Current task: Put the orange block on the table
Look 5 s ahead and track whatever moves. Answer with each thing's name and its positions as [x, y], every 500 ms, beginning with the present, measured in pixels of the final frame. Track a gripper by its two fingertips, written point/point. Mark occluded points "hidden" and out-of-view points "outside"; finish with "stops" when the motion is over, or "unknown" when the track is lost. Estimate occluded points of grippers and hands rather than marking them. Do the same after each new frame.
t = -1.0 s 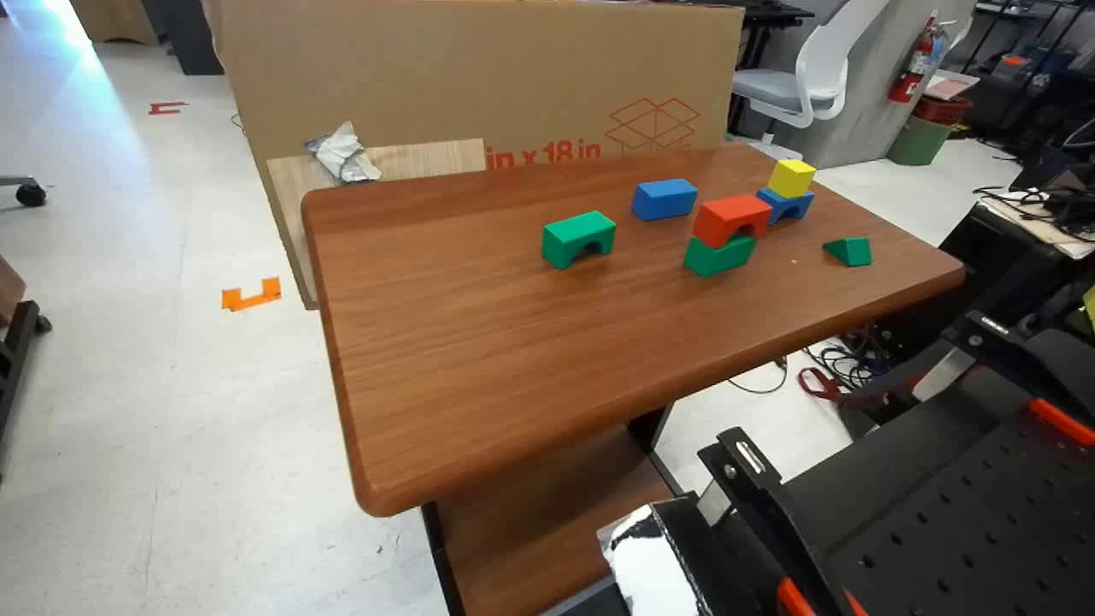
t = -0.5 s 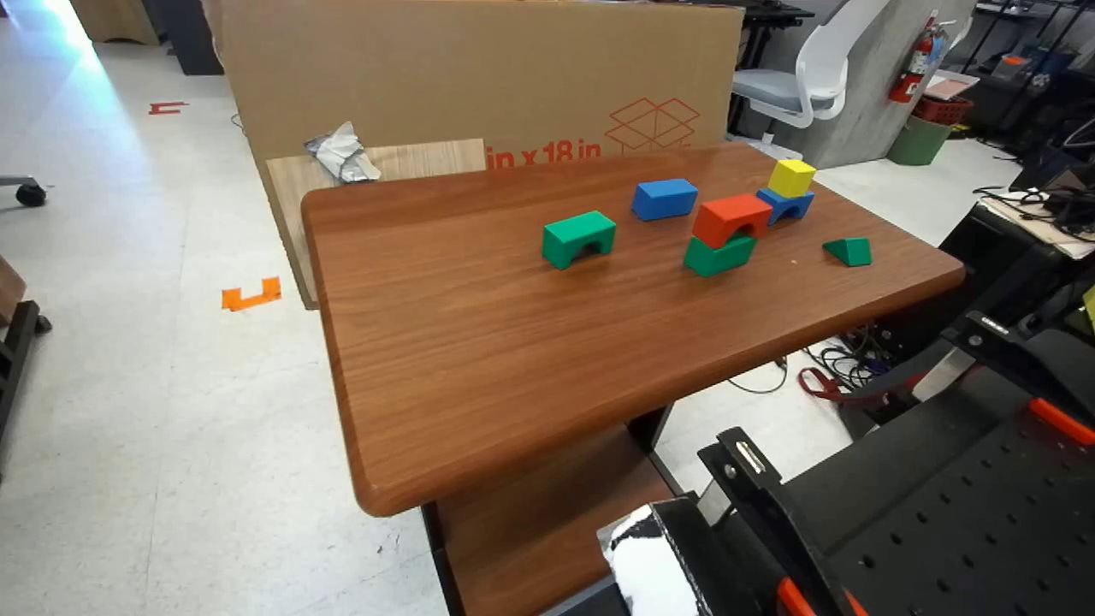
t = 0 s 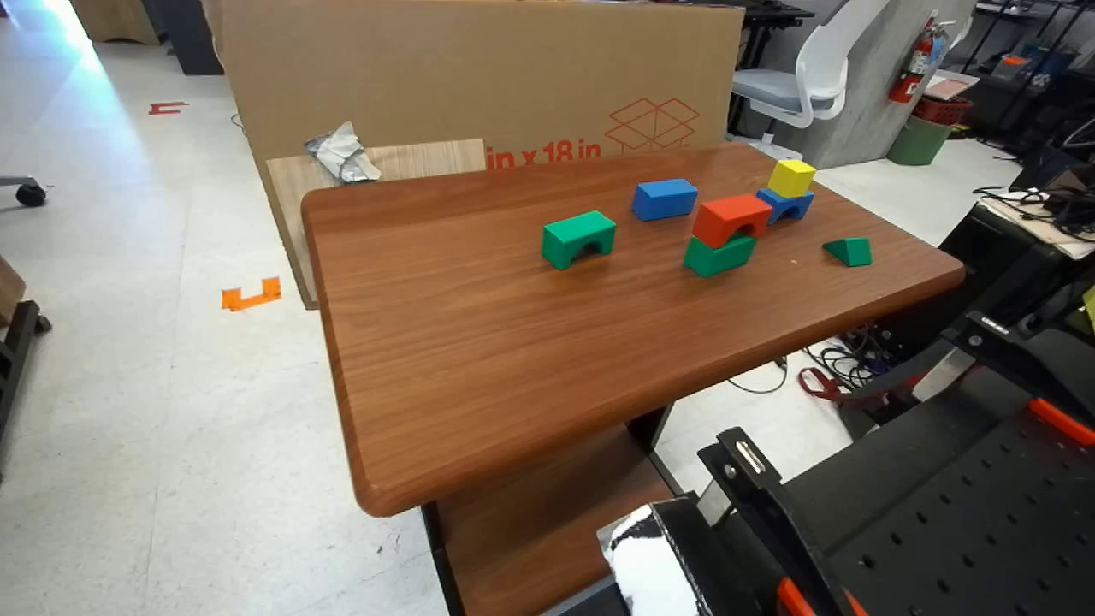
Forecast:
gripper: outside outside outside outside outside [1077, 31]/[975, 29] [957, 91]/[868, 102] [881, 140]/[805, 164] [833, 170]/[761, 195] [783, 199]/[716, 227] [773, 207]/[708, 233]

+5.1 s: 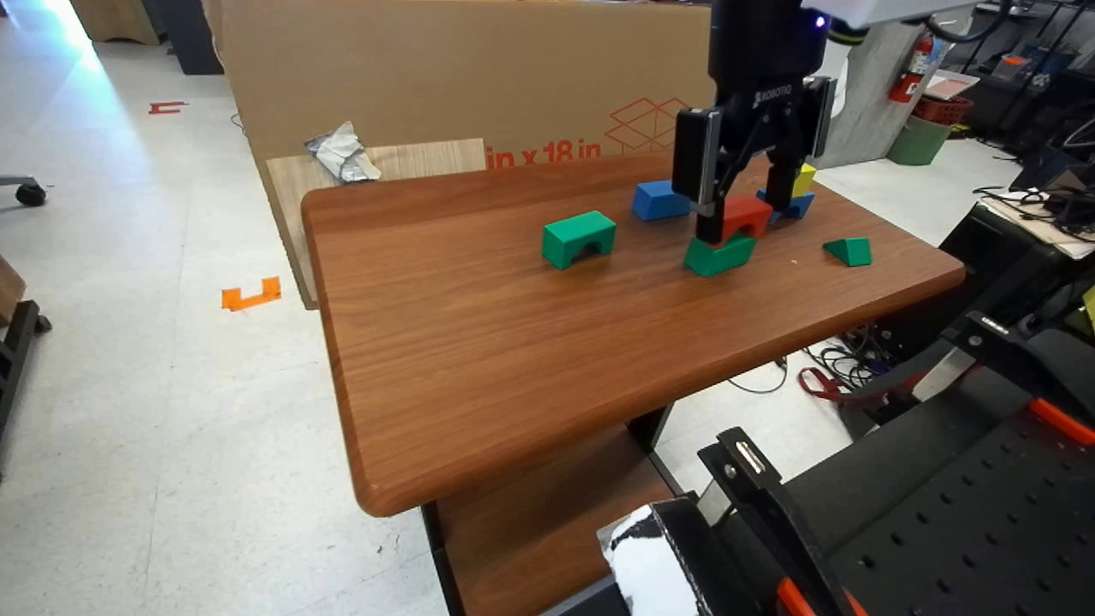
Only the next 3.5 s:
orange arch block: [732, 221] [734, 215] [735, 209] [702, 247] [686, 280] [675, 295] stops
gripper: [771, 211]/[710, 236] [768, 215]/[721, 235] [773, 203]/[724, 225] [740, 235]/[689, 265] [724, 269]/[672, 303] [711, 288]/[660, 321] [723, 264]/[653, 307] [866, 158]/[780, 185]

